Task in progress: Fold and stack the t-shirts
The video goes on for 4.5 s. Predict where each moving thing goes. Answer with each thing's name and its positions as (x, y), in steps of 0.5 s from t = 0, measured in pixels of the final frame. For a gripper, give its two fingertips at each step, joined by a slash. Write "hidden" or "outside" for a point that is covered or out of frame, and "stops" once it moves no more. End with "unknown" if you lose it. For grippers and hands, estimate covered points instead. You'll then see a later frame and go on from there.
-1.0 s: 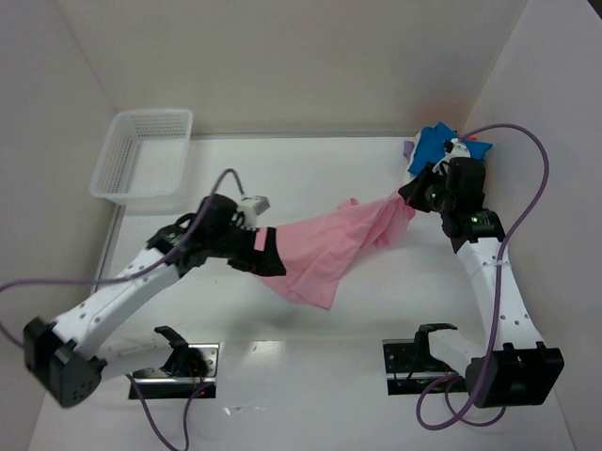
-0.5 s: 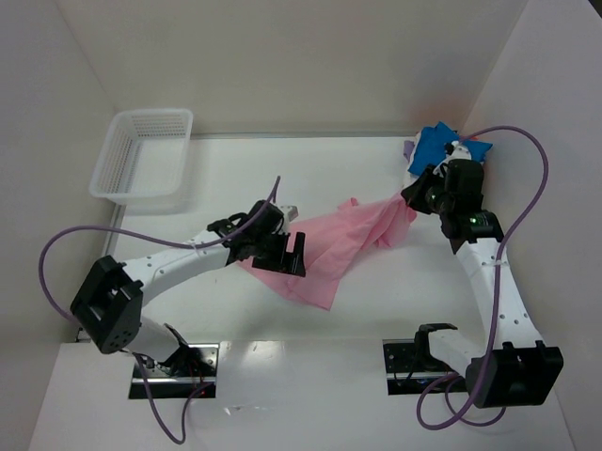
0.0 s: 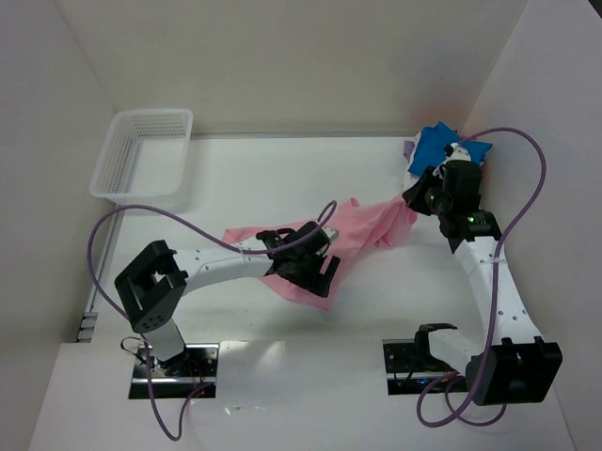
robot's left gripper: (303, 284)/(327, 295) (302, 289)/(324, 302) (306, 294)/(324, 306) (307, 293)/(328, 308) (309, 294)/(327, 307) (313, 298)/(328, 309) (316, 302)/(329, 313) (322, 308)/(322, 308) (328, 284)/(328, 284) (316, 255)/(316, 255)

